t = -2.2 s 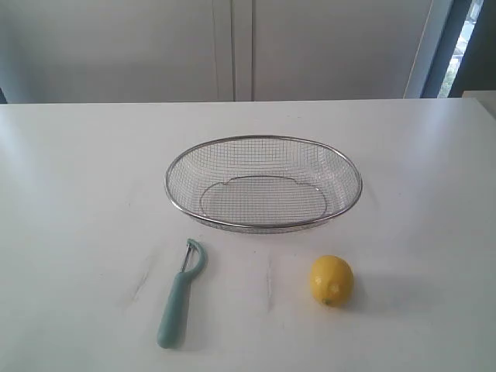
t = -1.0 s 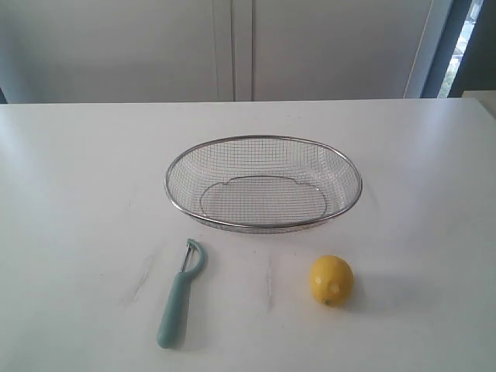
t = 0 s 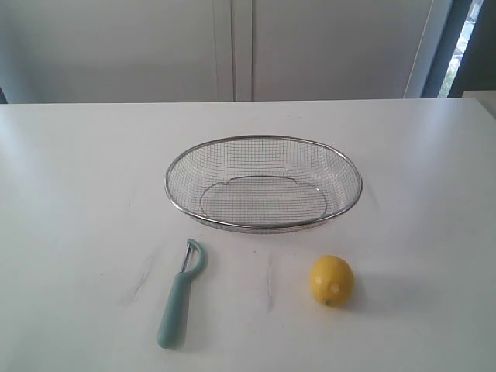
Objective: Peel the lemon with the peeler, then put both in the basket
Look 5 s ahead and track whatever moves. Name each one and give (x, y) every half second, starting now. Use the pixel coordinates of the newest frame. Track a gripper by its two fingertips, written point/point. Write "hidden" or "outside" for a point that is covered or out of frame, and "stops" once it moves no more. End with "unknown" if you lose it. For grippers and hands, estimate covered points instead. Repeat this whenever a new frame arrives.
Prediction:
robot's right gripper: outside outside outside outside (465, 140)/(465, 140) (365, 167)/(365, 167) (274, 185)/(274, 184) (184, 231)/(185, 231) (150, 280)/(192, 263) (150, 297)/(192, 288) (149, 302)/(189, 294)

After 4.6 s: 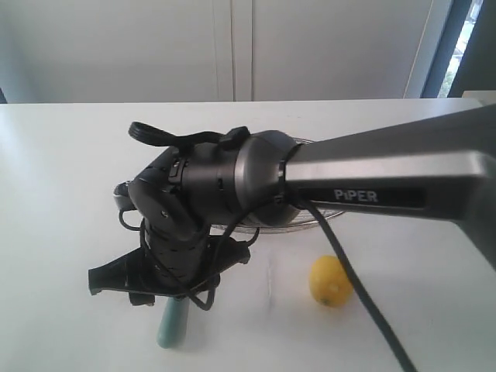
teal peeler: (181, 293) (181, 293) (181, 293) (181, 293) (182, 293) (174, 270) (193, 193) (347, 138) (443, 158) (470, 109) (427, 138)
robot's right gripper: (149, 297)/(190, 288) (150, 304)/(190, 296) (153, 307)/(191, 299) (158, 314)/(194, 306) (165, 313)/(188, 308) (163, 303)/(185, 298) (157, 242)/(182, 235) (330, 147)/(362, 137) (465, 221)/(494, 203) (458, 138)/(488, 123) (438, 156)/(461, 145)

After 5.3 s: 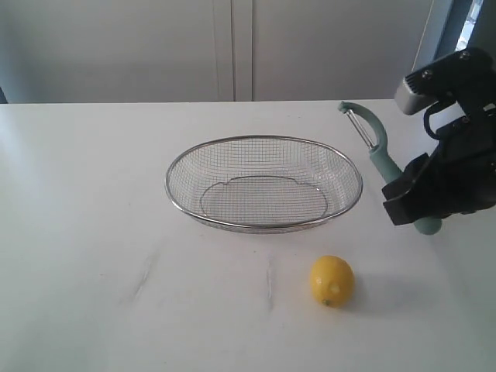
teal peeler: (392, 170) (403, 157) (409, 150) stops
robot's left gripper: outside outside outside outside outside outside outside outside (70, 217)/(73, 219) (257, 274)/(260, 276) (305, 257)/(335, 269)
robot's right gripper: (387, 197)/(405, 187) (400, 186)/(419, 175) (404, 181)/(424, 170) stops

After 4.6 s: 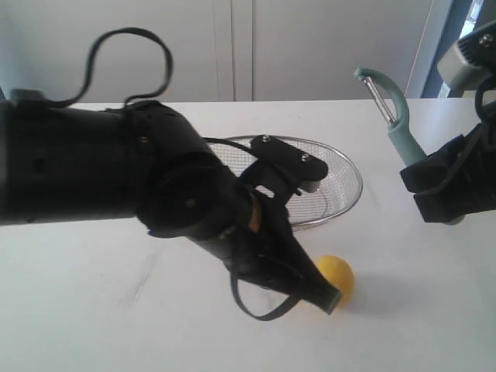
yellow lemon: (332, 281) (332, 281) (332, 281) (332, 281) (332, 281) (332, 282) (332, 283) (332, 284) (314, 291) (283, 299) (254, 279)
robot's left gripper: (283, 271)/(287, 273) (299, 251)/(349, 270) (302, 258)/(369, 277) (303, 280)/(367, 302) (307, 273)/(381, 297) (309, 281)/(381, 305) (309, 277)/(379, 300) (314, 281)/(372, 302) (302, 288)/(351, 310) (267, 291)/(305, 342) (241, 264)/(276, 328)

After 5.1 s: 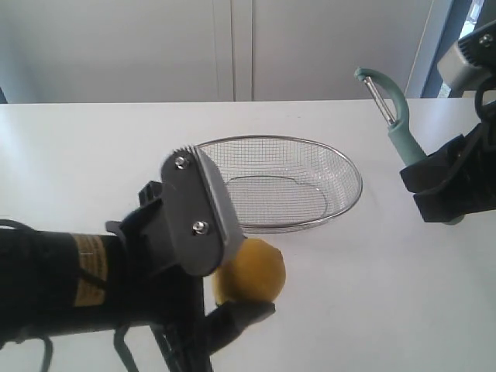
teal peeler: (409, 150) (409, 150) (409, 150) (409, 150) (409, 150) (408, 145) (393, 159) (352, 202) (312, 223) (304, 228) (297, 229)
yellow lemon: (249, 273) (222, 212) (175, 175) (96, 171) (53, 174) (155, 168) (233, 147) (252, 166) (250, 174) stops
robot's left gripper: (239, 247)/(273, 315) (191, 161)/(234, 210) (171, 136)/(216, 182) (52, 173)/(101, 204) (26, 151)/(76, 191) (148, 162)/(183, 209) (248, 143)/(274, 184) (252, 150)/(276, 192) (247, 160)/(271, 204) stops
robot's right gripper: (404, 181)/(424, 170) (404, 181)/(424, 170) (404, 181)/(424, 170) (404, 181)/(424, 170) (404, 181)/(424, 170) (404, 181)/(424, 170) (385, 164)/(406, 157) (317, 251)/(334, 248) (302, 243)/(320, 243) (297, 251)/(315, 254) (282, 249)/(300, 252)

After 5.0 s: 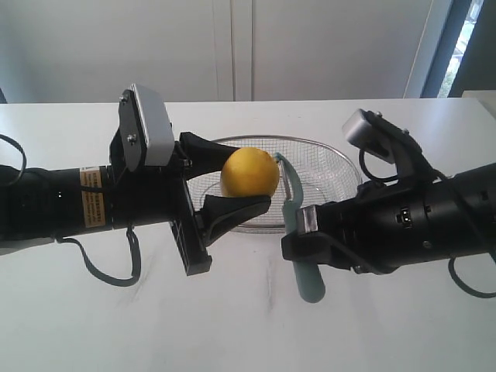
teal peeler: (297, 229) (290, 232) (285, 235) (289, 234) (317, 232) (344, 230) (348, 242) (281, 251) (270, 246) (273, 239) (277, 230)
yellow lemon: (250, 174) (250, 175) (248, 176) (244, 181) (243, 181) (242, 181) (243, 181) (244, 181) (244, 181) (243, 182) (241, 183)
robot's left gripper: (247, 160)/(271, 204) (247, 160)/(271, 205) (245, 162)/(269, 207) (241, 166)/(265, 210) (238, 168)/(262, 211) (238, 168)/(262, 211) (240, 167)/(264, 210) (240, 167)/(265, 209) (240, 167)/(265, 210) (237, 170)/(261, 212) (236, 170)/(261, 212)
robot's right gripper: (282, 249)/(300, 252) (277, 255)/(295, 259) (267, 256)/(285, 260) (267, 255)/(284, 260) (272, 231)/(289, 235) (315, 207)/(334, 207) (333, 271)/(353, 272) (255, 269)/(271, 273) (251, 265)/(266, 270) (253, 264)/(268, 269) (256, 257)/(272, 262)

